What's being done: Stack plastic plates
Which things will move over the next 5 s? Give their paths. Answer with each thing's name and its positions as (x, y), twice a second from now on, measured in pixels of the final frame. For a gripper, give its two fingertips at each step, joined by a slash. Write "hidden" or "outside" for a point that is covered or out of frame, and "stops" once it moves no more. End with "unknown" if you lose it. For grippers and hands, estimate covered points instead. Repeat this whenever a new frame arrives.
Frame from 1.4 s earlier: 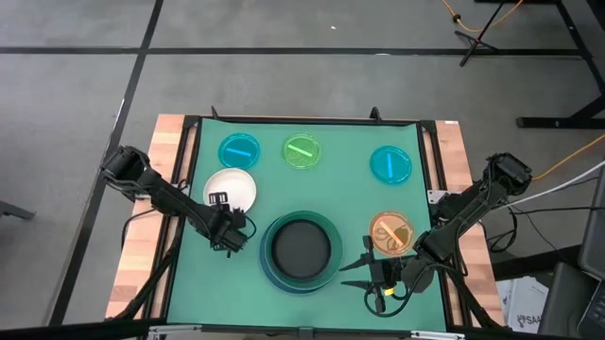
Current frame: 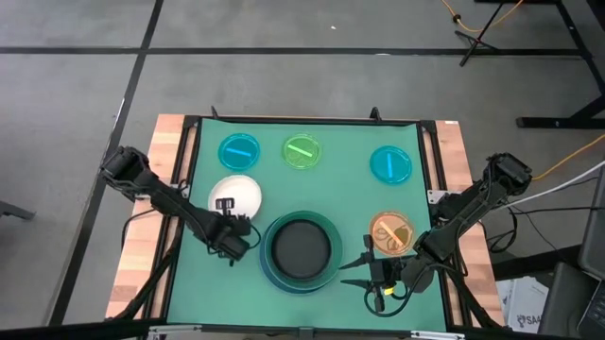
white plate: (234, 198) (257, 215) (280, 231) (297, 245) (300, 248) stops
robot's left gripper: (236, 226)/(236, 226) (252, 237)/(252, 237) (272, 255)/(272, 256) (288, 271)/(287, 272) (290, 274)/(290, 275) (288, 273)/(287, 274) (287, 274)/(285, 279) (277, 254)/(276, 260) (258, 213)/(258, 219) (239, 191)/(241, 195) (238, 176)/(242, 186)
robot's right gripper: (340, 280)/(339, 269) (340, 280)/(339, 269) (340, 280)/(339, 269) (340, 280)/(339, 269) (340, 280)/(339, 269) (340, 280)/(339, 269) (340, 280)/(339, 269) (340, 280)/(339, 269) (340, 280)/(339, 269) (337, 272)/(336, 262) (332, 254)/(332, 244)

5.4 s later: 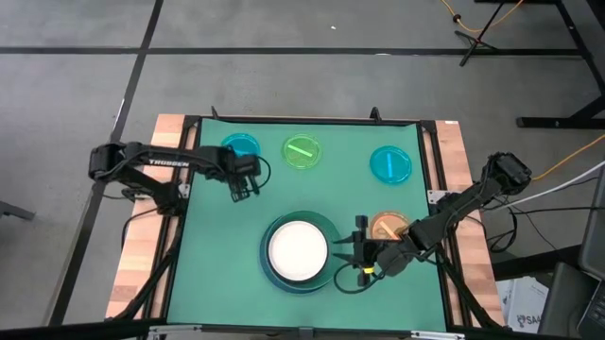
translucent blue plate: (239, 151) (239, 151) (239, 151) (240, 151) (240, 150) (245, 151) (265, 163) (282, 192) (296, 224) (302, 248) (302, 251)
robot's left gripper: (239, 170)/(243, 180) (241, 161)/(243, 170) (239, 160)/(241, 169) (239, 161)/(241, 170) (240, 164)/(241, 170) (246, 168)/(246, 168) (265, 178)/(265, 178) (279, 213)/(279, 213) (288, 246)/(288, 246) (294, 273)/(294, 273) (291, 271)/(291, 271)
robot's right gripper: (333, 253)/(333, 243) (333, 252)/(333, 243) (334, 252)/(334, 242) (332, 250)/(332, 240) (332, 250)/(332, 240) (332, 250)/(332, 241) (333, 252)/(333, 242) (333, 255)/(333, 245) (339, 264)/(338, 254) (353, 290)/(351, 279) (350, 295)/(348, 284)

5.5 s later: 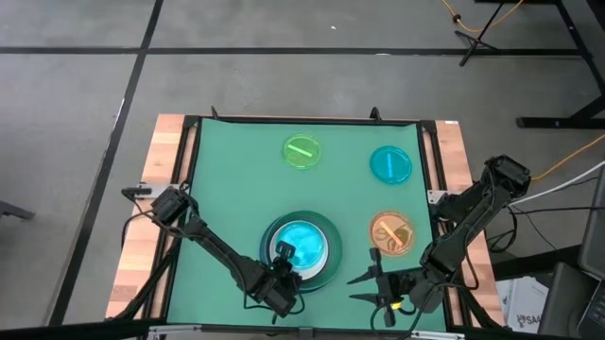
translucent orange plate: (391, 233) (391, 233) (391, 233) (391, 233) (391, 233) (391, 233) (392, 233) (394, 228) (386, 228) (378, 229) (366, 231)
robot's left gripper: (292, 266)/(292, 267) (285, 269)/(283, 275) (280, 280)/(278, 286) (280, 289)/(279, 296) stops
robot's right gripper: (350, 295)/(348, 284) (349, 295)/(348, 283) (349, 294)/(347, 283) (350, 296)/(348, 285) (358, 285)/(358, 275) (377, 256)/(380, 248) (377, 252)/(381, 245) (381, 244)/(385, 238) (384, 241)/(384, 241) (379, 244)/(379, 244) (363, 253)/(363, 253)

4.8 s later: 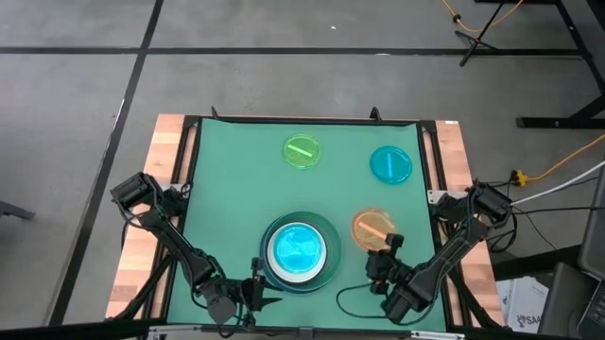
translucent orange plate: (373, 230) (352, 238) (327, 246) (311, 246) (301, 247) stops
robot's left gripper: (284, 292)/(283, 299) (284, 292)/(283, 299) (284, 292)/(283, 299) (283, 295)/(282, 302) (278, 301)/(276, 308) (279, 299)/(277, 307) (279, 299)/(277, 306) (278, 299)/(277, 306) (291, 284)/(290, 291) (290, 278)/(289, 285) (283, 270)/(283, 276)
robot's right gripper: (370, 250)/(370, 250) (355, 258)/(355, 258) (334, 271)/(334, 271) (320, 267)/(320, 267) (308, 269)/(308, 269) (307, 266)/(307, 266) (307, 271)/(306, 266) (322, 268)/(320, 259) (346, 240)/(346, 231) (359, 214)/(361, 206) (366, 195)/(369, 188)

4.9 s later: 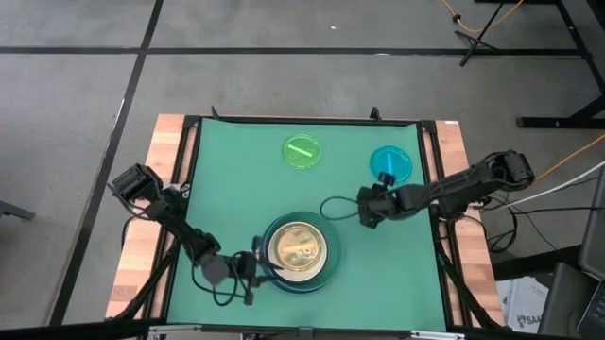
translucent blue plate: (390, 164) (390, 164) (390, 164) (390, 162) (389, 160) (378, 163) (353, 181) (332, 206) (313, 231) (302, 245) (299, 242)
robot's right gripper: (364, 200)/(367, 193) (371, 187)/(374, 180) (374, 180)/(378, 174) (373, 176)/(378, 171) (375, 172)/(376, 172) (369, 176)/(369, 176) (353, 194)/(353, 194) (334, 222)/(334, 222) (326, 255)/(326, 255) (317, 264)/(317, 264) (314, 258)/(314, 258)

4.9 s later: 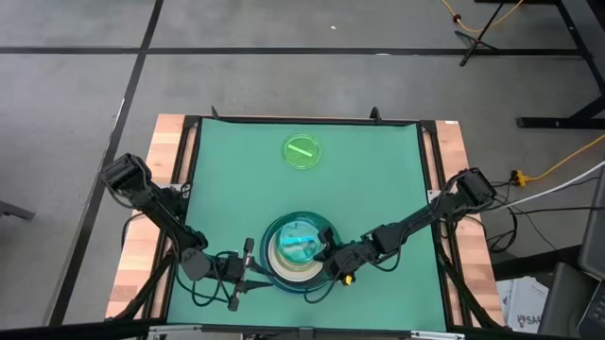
translucent green plate: (302, 151) (302, 151) (302, 151) (302, 151) (302, 151) (302, 151) (302, 151) (302, 151) (300, 150) (296, 151) (297, 165)
robot's left gripper: (275, 277)/(274, 284) (275, 277)/(273, 284) (275, 276)/(274, 283) (287, 254)/(287, 261) (303, 207)/(304, 213) (299, 175)/(300, 180) (291, 163)/(291, 168) (294, 164)/(294, 169) (294, 163)/(293, 167) (294, 165)/(294, 165) (298, 176)/(298, 176)
robot's right gripper: (314, 258)/(314, 258) (313, 259)/(313, 259) (314, 265)/(311, 257) (320, 256)/(318, 246) (327, 242)/(326, 233) (339, 227)/(339, 217) (341, 209)/(342, 199) stops

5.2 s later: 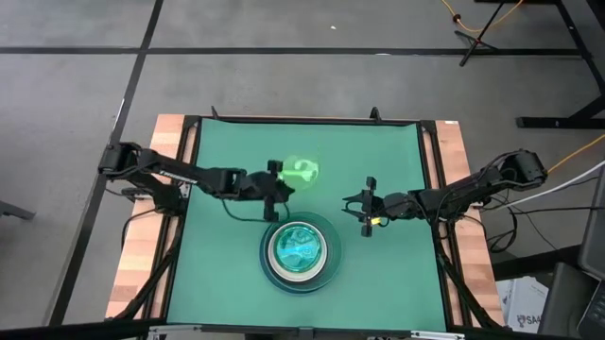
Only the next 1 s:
translucent green plate: (299, 173) (297, 208) (296, 236)
robot's left gripper: (296, 189)/(296, 189) (291, 232)/(291, 232) (289, 258)/(289, 258)

